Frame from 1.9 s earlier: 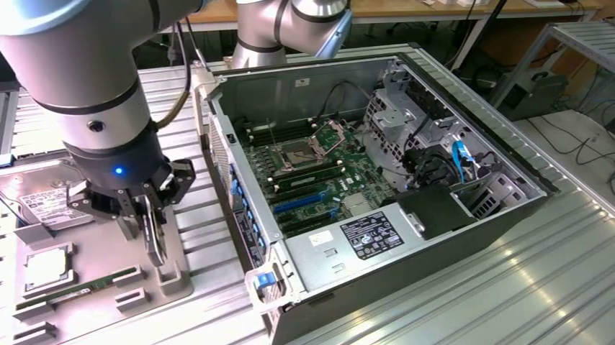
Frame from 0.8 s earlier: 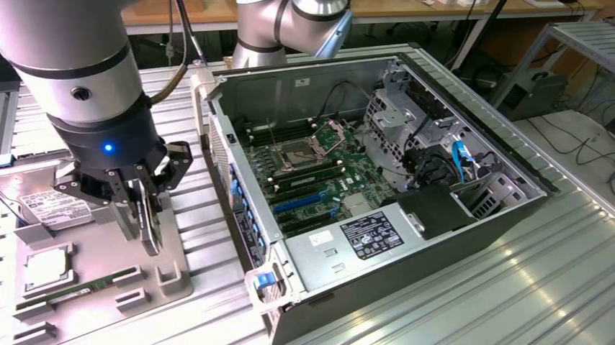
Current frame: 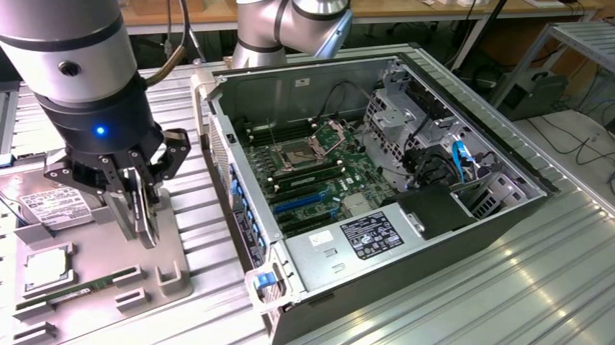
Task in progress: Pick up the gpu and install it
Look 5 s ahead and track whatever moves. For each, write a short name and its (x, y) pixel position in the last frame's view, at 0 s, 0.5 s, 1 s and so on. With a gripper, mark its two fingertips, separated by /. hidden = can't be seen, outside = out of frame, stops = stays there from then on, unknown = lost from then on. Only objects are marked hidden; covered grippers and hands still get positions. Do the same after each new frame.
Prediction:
graphics card with black fan: (143, 205) (138, 197) (134, 188) (130, 178) (127, 168) (123, 158) (120, 149) (119, 142) (118, 135) (117, 128) (119, 122)
gripper: (154, 199)/(137, 203) (151, 191)/(134, 195) (147, 182)/(130, 186) (144, 173)/(126, 177) (140, 164)/(122, 168) (136, 152)/(116, 156) (131, 139)/(110, 143) (126, 127)/(105, 131) (124, 120)/(102, 124) (124, 120)/(102, 123) (133, 118)/(111, 122)

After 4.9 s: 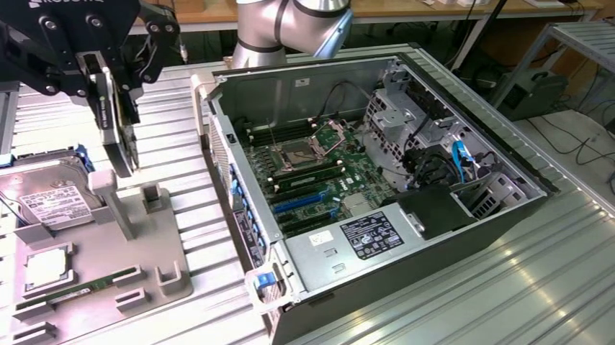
graphics card with black fan: (116, 123) (128, 120) (138, 118) (148, 116) (158, 114) (190, 110) (228, 105) (266, 100) (299, 96) (309, 94) (318, 92)
gripper: (131, 119)/(109, 122) (142, 117)/(120, 121) (151, 115)/(130, 119) (160, 114)/(139, 117) (170, 113)/(149, 116) (173, 113)/(153, 116) (210, 110)/(191, 113) (244, 105)/(227, 108) (299, 96)/(284, 99) (309, 95)/(295, 98) (317, 94)/(304, 96)

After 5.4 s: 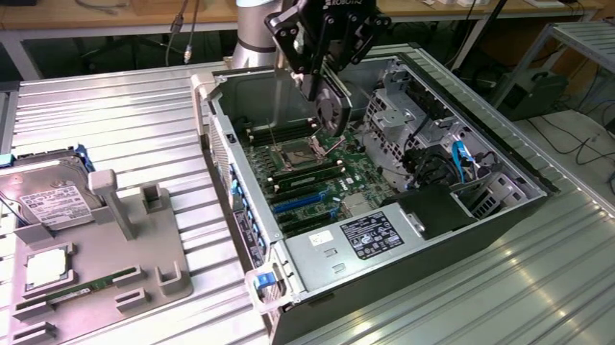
graphics card with black fan: (324, 91) (333, 90) (340, 89) (346, 88) (349, 88) (350, 87) (350, 87) (350, 87) (349, 86) (347, 85) (344, 83)
gripper: (324, 93)/(311, 95) (333, 92)/(319, 94) (339, 91)/(326, 93) (346, 90)/(333, 92) stops

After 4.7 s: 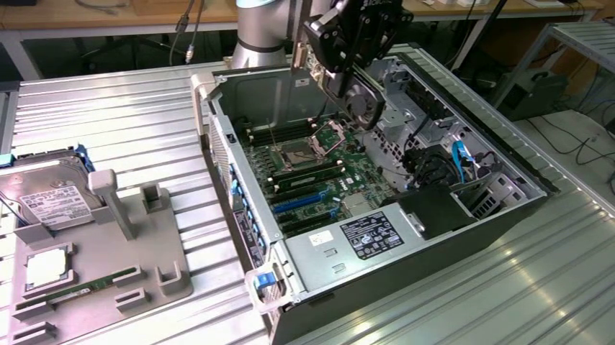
graphics card with black fan: (346, 84) (343, 82) (341, 81) (338, 80) (336, 79) (335, 78) (333, 78) (332, 78) stops

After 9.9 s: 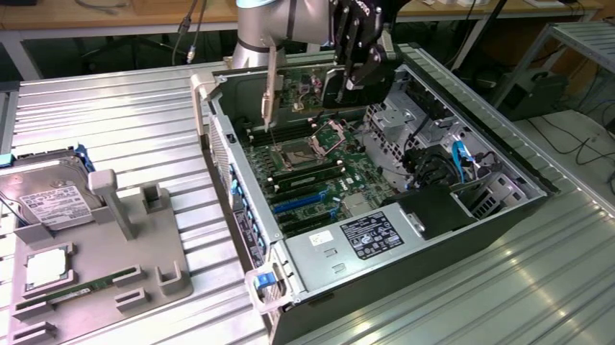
graphics card with black fan: (330, 88) (331, 90) (332, 91) (333, 93) (334, 94) (334, 96) (334, 97) (334, 99) (336, 103) (335, 107) (332, 110)
gripper: (340, 90)/(345, 99) (340, 90)/(347, 100) (340, 91)/(348, 100) (343, 92)/(350, 101) (344, 92)/(352, 102) (344, 93)/(352, 102) (344, 94)/(352, 103) (344, 95)/(352, 104) (344, 98)/(352, 107) (343, 103)/(352, 111) (343, 108)/(350, 117)

